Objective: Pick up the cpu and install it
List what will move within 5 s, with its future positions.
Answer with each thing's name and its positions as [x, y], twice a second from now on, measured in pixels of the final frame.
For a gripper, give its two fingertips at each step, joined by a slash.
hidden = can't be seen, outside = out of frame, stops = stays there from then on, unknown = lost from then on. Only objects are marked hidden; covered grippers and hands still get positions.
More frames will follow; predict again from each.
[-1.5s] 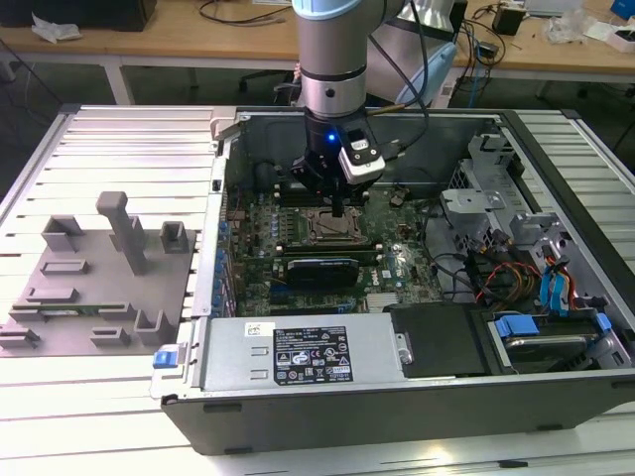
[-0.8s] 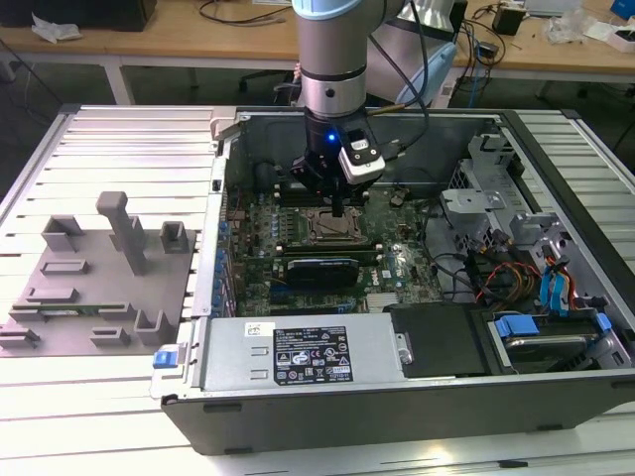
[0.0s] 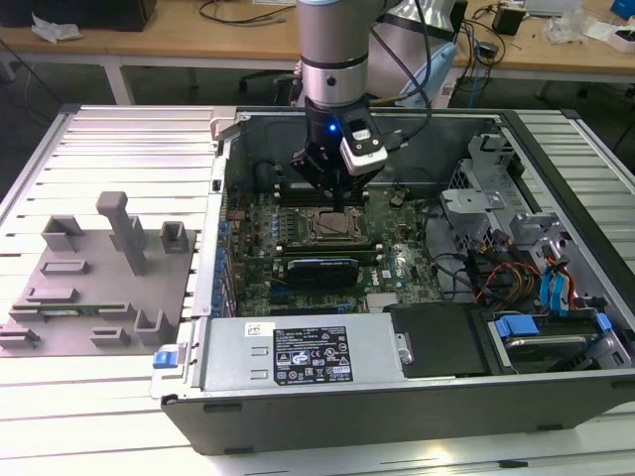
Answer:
gripper: [340, 208]/[339, 208] [341, 203]/[340, 203] [342, 208]/[341, 208] [341, 231]/[341, 231] [337, 235]/[336, 235] [332, 239]/[331, 239] [327, 241]/[326, 241] [319, 242]/[319, 242] stops

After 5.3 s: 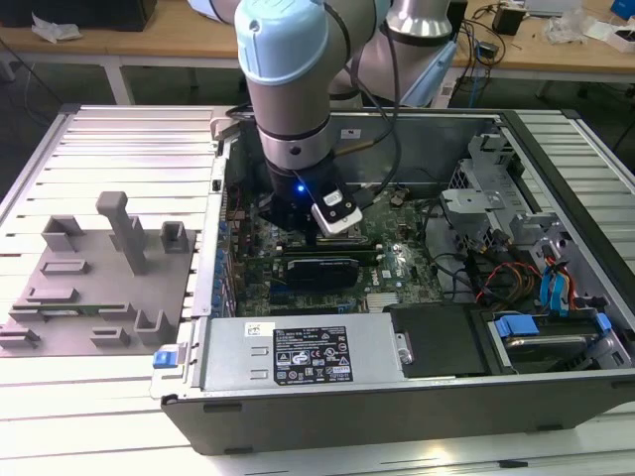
gripper: [313, 242]/[313, 242] [312, 241]/[311, 241] [311, 239]/[310, 239] [310, 241]/[310, 241] [310, 240]/[310, 240] [309, 240]/[308, 240] [308, 241]/[308, 241] [308, 241]/[308, 241] [308, 240]/[308, 240] [309, 230]/[308, 230] [309, 225]/[309, 225]

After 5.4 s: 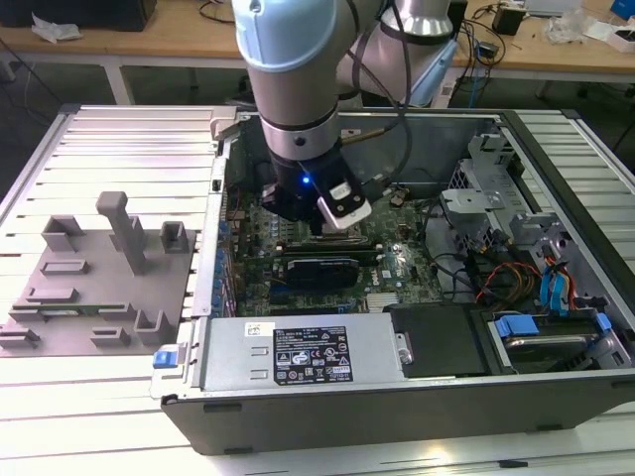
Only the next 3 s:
gripper: [317, 232]/[317, 232] [327, 234]/[327, 234] [332, 228]/[332, 228] [339, 222]/[339, 222] stops

